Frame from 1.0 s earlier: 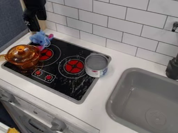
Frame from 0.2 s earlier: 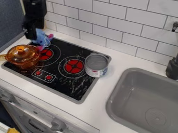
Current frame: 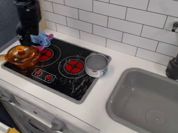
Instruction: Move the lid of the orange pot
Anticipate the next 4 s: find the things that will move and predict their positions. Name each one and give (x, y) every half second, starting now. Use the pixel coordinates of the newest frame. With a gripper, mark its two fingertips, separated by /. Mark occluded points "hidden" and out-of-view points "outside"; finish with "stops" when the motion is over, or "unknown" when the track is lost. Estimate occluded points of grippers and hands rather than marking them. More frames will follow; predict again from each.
transparent orange pot lid: (22, 54) (22, 54) (22, 55) (21, 55) (20, 56) (37, 44) (63, 41) (73, 48) (76, 52)
black robot gripper: (27, 46)/(35, 35) (17, 52)/(25, 40) (17, 59)/(23, 47) (19, 54)/(22, 48) (18, 55)/(21, 49) (33, 43)/(37, 37) (59, 39)/(63, 33) (70, 47)/(74, 41) (74, 51)/(77, 46)

